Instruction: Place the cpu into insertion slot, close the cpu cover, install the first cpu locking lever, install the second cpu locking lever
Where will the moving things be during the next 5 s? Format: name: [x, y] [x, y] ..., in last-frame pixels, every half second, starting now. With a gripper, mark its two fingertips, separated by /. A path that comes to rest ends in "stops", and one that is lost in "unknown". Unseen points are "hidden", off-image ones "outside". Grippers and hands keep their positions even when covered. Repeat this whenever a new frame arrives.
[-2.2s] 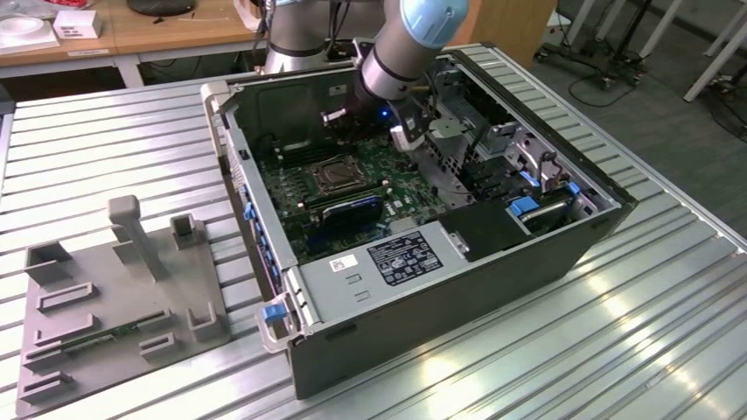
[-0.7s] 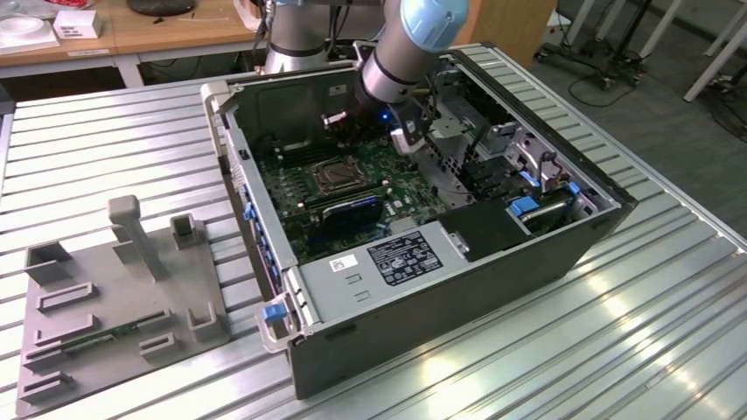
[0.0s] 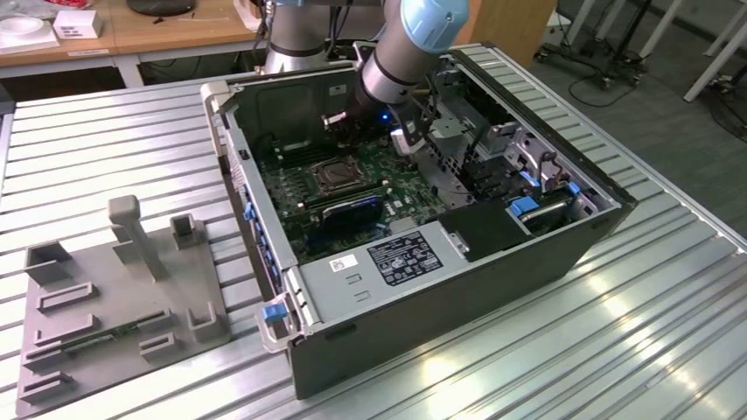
gripper: [343, 154]/[343, 154] [343, 152]/[342, 152] [342, 150]/[342, 150] [341, 148]/[341, 148] [341, 147]/[340, 147] [341, 147]/[340, 147] [341, 147]/[340, 147] [341, 146]/[340, 146] [341, 145]/[340, 145] [340, 141]/[340, 141] [340, 137]/[340, 137]

